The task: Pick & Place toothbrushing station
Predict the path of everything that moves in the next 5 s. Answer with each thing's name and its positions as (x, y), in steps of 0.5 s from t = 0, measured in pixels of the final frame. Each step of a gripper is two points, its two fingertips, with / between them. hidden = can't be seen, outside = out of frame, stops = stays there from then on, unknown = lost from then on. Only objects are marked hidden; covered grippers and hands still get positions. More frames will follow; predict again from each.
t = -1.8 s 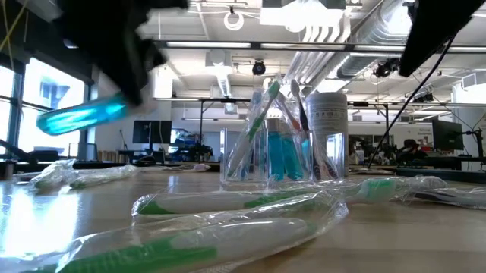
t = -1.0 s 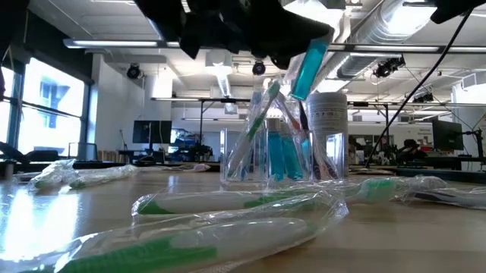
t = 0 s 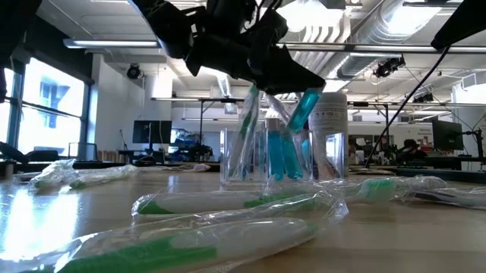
small blue mouthwash bottle: (307, 105) (290, 136) (284, 148) stops
robot's left gripper: (320, 89)/(321, 86) (317, 103)/(320, 97) (316, 101)/(319, 95) (283, 26)/(284, 15) (189, 31)/(186, 19) (153, 93)/(150, 84) (148, 104)/(146, 94) (152, 100)/(149, 90) stops
robot's right gripper: (437, 40)/(434, 45) (436, 40)/(433, 45) (436, 41)/(433, 45) (426, 92)/(415, 84) (375, 134)/(359, 128) (367, 162)/(351, 157) (368, 179)/(349, 172) (375, 195)/(355, 187) (378, 197)/(355, 187) (386, 198)/(360, 188) (392, 198)/(365, 188)

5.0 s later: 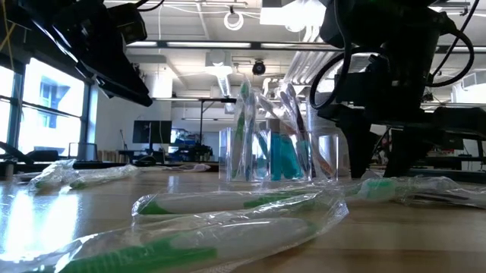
robot's left gripper: (151, 101)/(148, 92) (151, 101)/(148, 92) (151, 101)/(148, 92) (151, 101)/(148, 92) (150, 102)/(147, 93) (143, 116)/(140, 108) (146, 113)/(143, 105) (151, 107)/(148, 98) stops
robot's right gripper: (392, 198)/(365, 188) (395, 199)/(368, 190) (384, 197)/(355, 187) (380, 197)/(347, 185) (410, 201)/(355, 187) (403, 200)/(357, 188) (390, 194)/(344, 185) (404, 200)/(353, 186) (414, 200)/(362, 185) (406, 197)/(359, 183) (400, 197)/(366, 190)

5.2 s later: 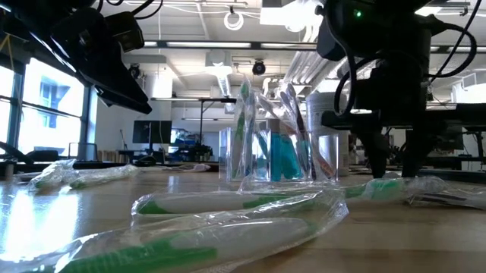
small blue mouthwash bottle: (285, 149) (285, 149) (285, 149) (285, 149) (285, 149) (283, 149) (279, 149) stops
small blue mouthwash bottle: (389, 180) (391, 170) (336, 81) (290, 57) (289, 94) (288, 117) (286, 141) (286, 148) stops
robot's left gripper: (151, 108)/(148, 99) (151, 108)/(148, 99) (150, 109)/(147, 101) (151, 108)/(148, 99) (154, 105)/(150, 96) (155, 105)/(152, 97) (155, 105)/(152, 97) (154, 105)/(151, 97) (151, 107)/(149, 97) (158, 128)/(156, 121) (161, 141)/(158, 136)
robot's right gripper: (397, 197)/(379, 193) (379, 183)/(367, 179) (313, 79)/(310, 75) (275, 29)/(280, 34) (278, 77)/(284, 80) (278, 84)/(285, 87) (259, 102)/(270, 108) (254, 77)/(269, 88) outside outside/(463, 111) outside

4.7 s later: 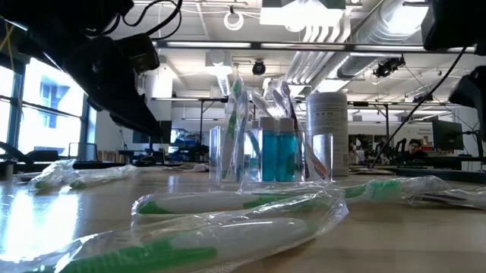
wrapped purple toothbrush: (465, 199) (465, 199) (465, 194) (457, 147) (425, 82) (376, 74) (333, 65) (291, 56) (276, 66) (277, 83) (273, 95)
wrapped green toothbrush: (274, 197) (274, 197) (276, 197) (279, 196) (284, 198) (292, 200) stops
robot's left gripper: (163, 135)/(160, 128) (161, 141)/(158, 136) (161, 141)/(158, 136) (161, 141)/(158, 136) (166, 137)/(163, 130) (167, 135)/(166, 128) (164, 137)/(164, 126) (153, 132)/(151, 120) (136, 123)/(132, 110) stops
robot's right gripper: outside outside outside outside outside (450, 60)/(449, 60) (361, 43)/(360, 42) (310, 8)/(309, 7) (308, 26)/(307, 25) (304, 46)/(303, 45) (303, 52)/(301, 50)

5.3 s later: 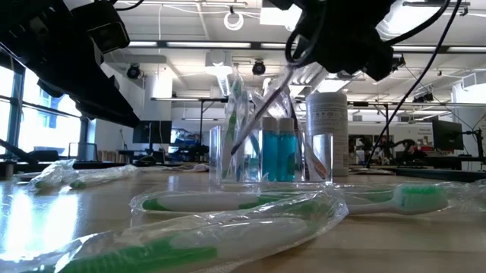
wrapped purple toothbrush: (266, 106) (250, 116) (243, 118) (245, 113) (255, 118) stops
robot's left gripper: (139, 122)/(132, 111) (138, 122)/(132, 111) (138, 123)/(131, 112) (138, 123)/(131, 112) (137, 123)/(130, 113) (135, 124)/(128, 112) (147, 74)/(146, 57) (124, 91)/(136, 84) (116, 140)/(129, 142) (106, 162)/(121, 167) (104, 178)/(119, 185)
robot's right gripper: (297, 62)/(295, 60) (277, 72)/(270, 68) (266, 72)/(259, 67) (265, 73)/(246, 58) (268, 38)/(252, 19) outside outside (364, 28)/(366, 30) (363, 57)/(367, 53) (362, 73)/(366, 69) (359, 72)/(363, 68)

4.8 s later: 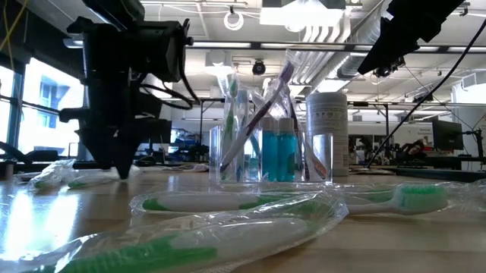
wrapped green toothbrush: (102, 177) (101, 177) (91, 165) (88, 114) (102, 27) (140, 12) (165, 19) (175, 26) (183, 28) (200, 40) (286, 69)
robot's left gripper: (108, 172)/(123, 178) (104, 179)/(115, 186) (111, 183)/(112, 183) (137, 113)/(137, 113) (164, 16)/(164, 16) outside outside outside outside outside outside
robot's right gripper: (359, 72)/(363, 68) (359, 72)/(363, 68) (359, 74)/(363, 72) (362, 77)/(365, 76) (353, 33)/(344, 49) outside outside outside outside outside (299, 34)/(299, 35)

